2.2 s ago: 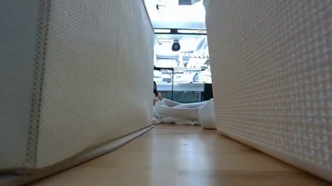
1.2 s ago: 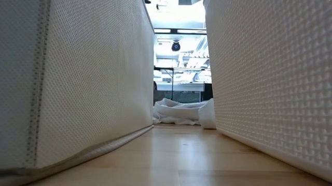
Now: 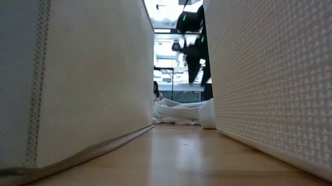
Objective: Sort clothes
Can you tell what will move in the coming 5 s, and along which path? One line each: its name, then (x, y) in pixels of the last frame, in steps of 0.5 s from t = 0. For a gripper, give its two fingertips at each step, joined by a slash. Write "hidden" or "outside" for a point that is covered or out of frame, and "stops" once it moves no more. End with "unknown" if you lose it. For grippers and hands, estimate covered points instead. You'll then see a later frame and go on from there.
white cloth garment: (189, 112) (189, 112) (191, 110) (192, 53) (198, 41) (201, 33) (200, 31) (200, 29) (199, 27) stops
right gripper: (190, 83)/(202, 86) (191, 107)/(204, 108) (197, 103)/(201, 104) outside outside outside outside outside outside outside outside

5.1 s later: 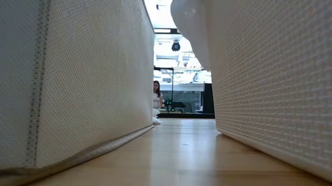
white cloth garment: (199, 25) (202, 18) (200, 8) hidden hidden hidden hidden hidden hidden hidden hidden
white cloth garment: (151, 117) (151, 117) (151, 117) (151, 117) (151, 117) (151, 117) (151, 117) (151, 117) (151, 117) (153, 116) (155, 100)
white woven plastic basket: (273, 79) (272, 79) (269, 80) (269, 80) (269, 80) (255, 87) (246, 91) stops
left gripper: outside outside outside outside outside outside outside (145, 83)/(161, 84) (142, 103)/(155, 103) (146, 112)/(153, 112) (153, 79)/(156, 79)

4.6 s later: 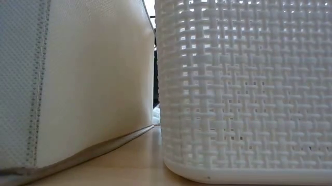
white cloth garment: (154, 116) (155, 100) hidden hidden hidden hidden hidden hidden hidden hidden hidden
left gripper: (147, 114)/(153, 114) (153, 79)/(156, 79) outside outside outside outside outside outside outside outside outside

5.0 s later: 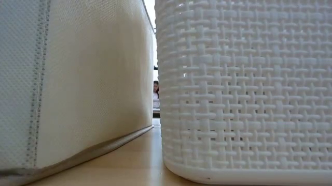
white woven plastic basket: (246, 91) (246, 91) (246, 91) (246, 91) (246, 91) (225, 92) (218, 92) stops

